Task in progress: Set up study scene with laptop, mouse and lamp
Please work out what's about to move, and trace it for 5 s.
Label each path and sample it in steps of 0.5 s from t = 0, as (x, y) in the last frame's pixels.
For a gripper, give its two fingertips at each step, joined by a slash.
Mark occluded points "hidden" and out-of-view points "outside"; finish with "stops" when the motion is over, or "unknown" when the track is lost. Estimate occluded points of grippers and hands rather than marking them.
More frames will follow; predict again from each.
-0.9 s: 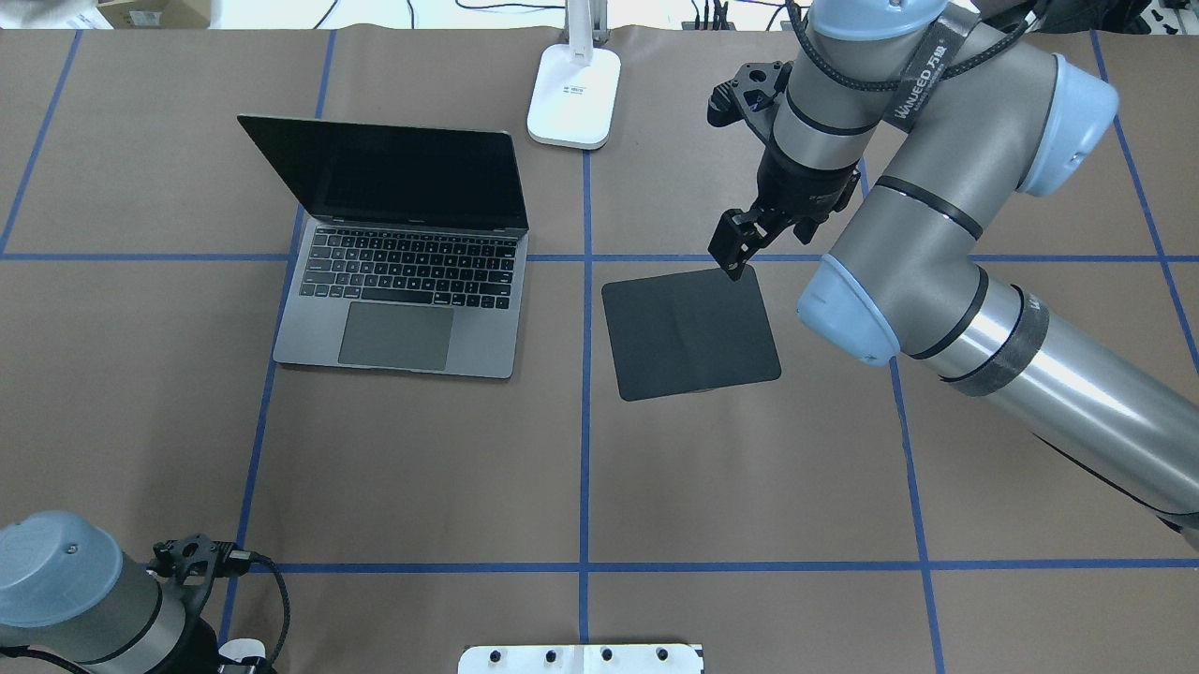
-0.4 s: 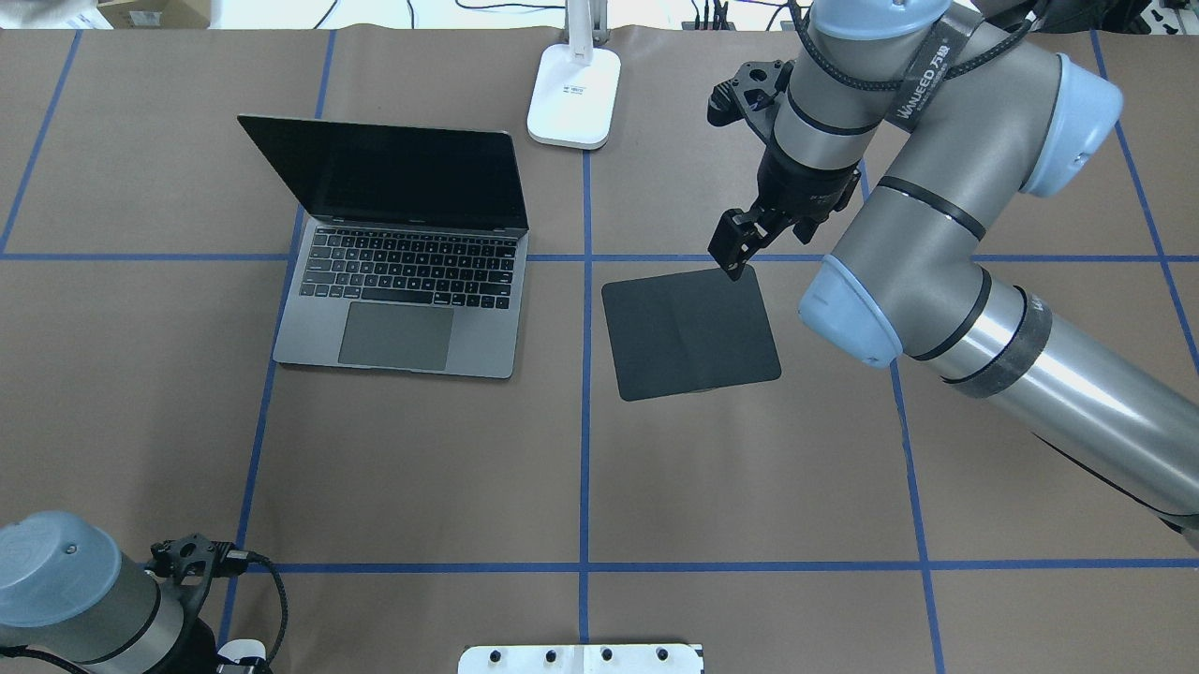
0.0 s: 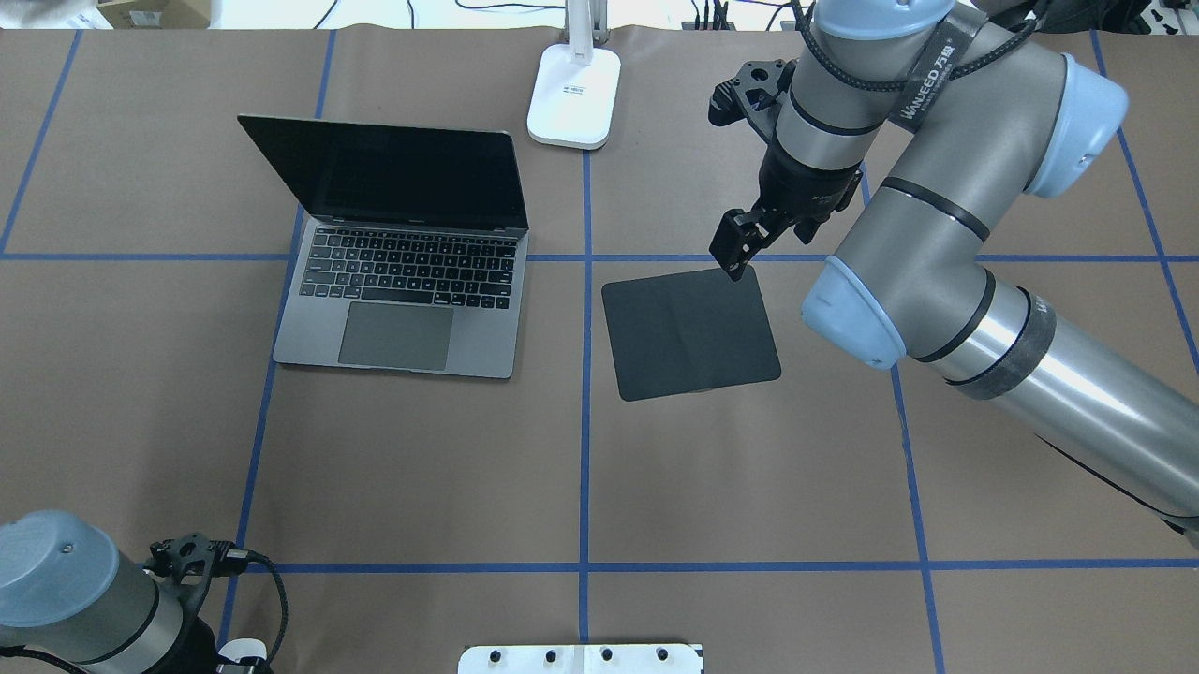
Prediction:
white computer mouse: (238, 670) (245, 649) (325, 554) (412, 453) (487, 400) (570, 360) (623, 323) (631, 309) stops
robot's left gripper: outside outside (283, 572)/(332, 569) (390, 459)/(438, 453) (463, 401)/(513, 395) (548, 360)/(597, 354) (604, 323)/(652, 317) (610, 310)/(656, 303) stops
robot's right gripper: (734, 273)/(798, 240) (746, 272)/(810, 238) (769, 262)/(835, 230) (797, 255)/(864, 225) (812, 257)/(879, 228) (816, 254)/(884, 226) (824, 248)/(892, 222) stops

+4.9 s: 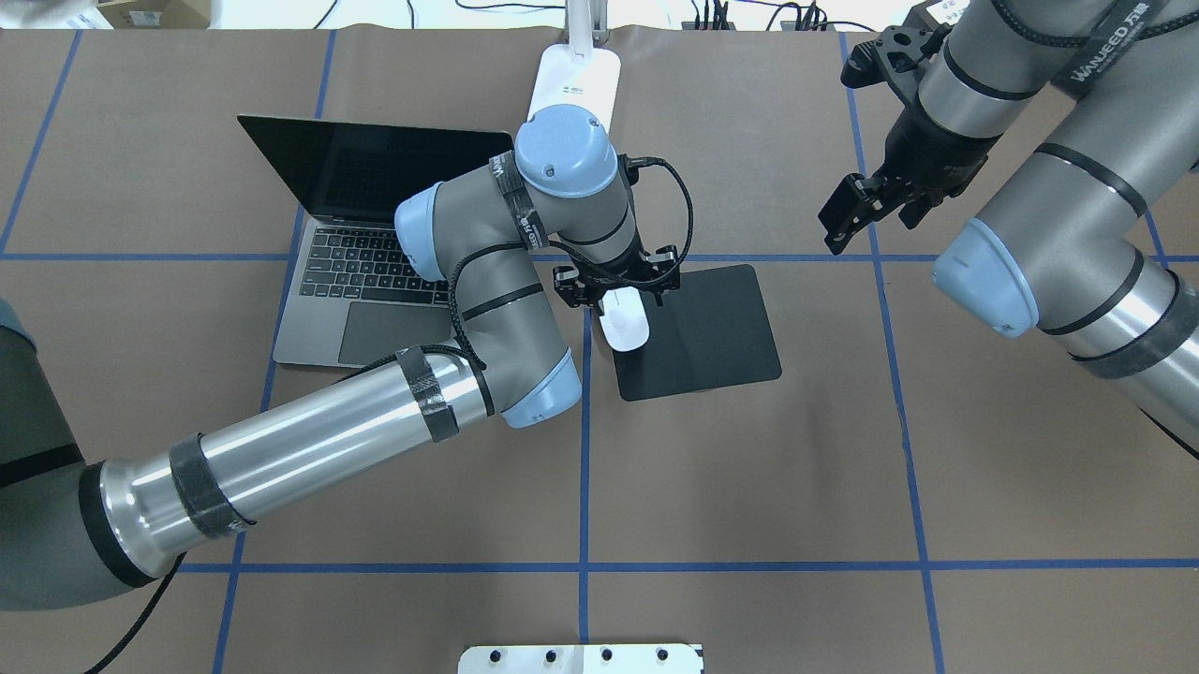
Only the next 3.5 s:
robot's left gripper: (604, 306)/(652, 299) (598, 302)/(662, 292) (557, 295)/(630, 282) (421, 295)/(500, 293) (244, 286)/(322, 293) (6, 256)/(84, 271) outside outside
robot's right gripper: (834, 248)/(902, 224) (836, 244)/(904, 221) (880, 191)/(953, 167) (1004, 151)/(1084, 135) (1183, 153)/outside outside stops

